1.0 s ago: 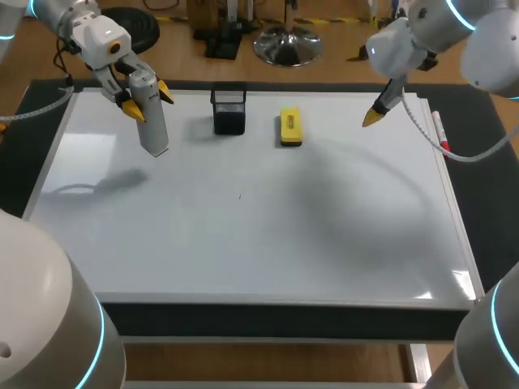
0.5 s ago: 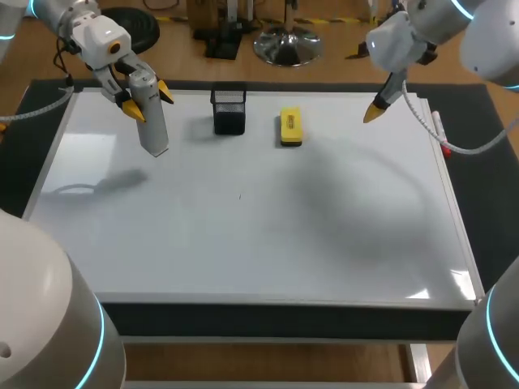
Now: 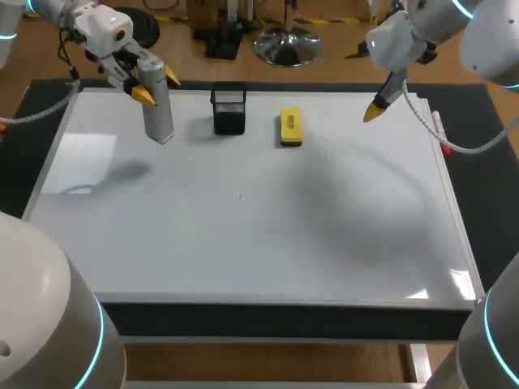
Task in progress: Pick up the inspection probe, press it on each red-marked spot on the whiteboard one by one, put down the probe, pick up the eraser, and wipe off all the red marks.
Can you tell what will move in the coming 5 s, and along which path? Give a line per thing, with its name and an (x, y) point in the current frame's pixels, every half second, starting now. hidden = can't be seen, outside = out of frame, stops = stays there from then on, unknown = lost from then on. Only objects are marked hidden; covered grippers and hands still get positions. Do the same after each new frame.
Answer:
gray cylindrical inspection probe: (156, 100) (176, 87) (191, 71) (204, 59) (214, 53) (222, 51) (225, 56) (225, 64) (227, 74) (229, 81) (229, 85)
robot's left gripper: (164, 90) (186, 76) (204, 58) (217, 43) (224, 37) (233, 38) (235, 42) (235, 49) (237, 60) (238, 67) (238, 72)

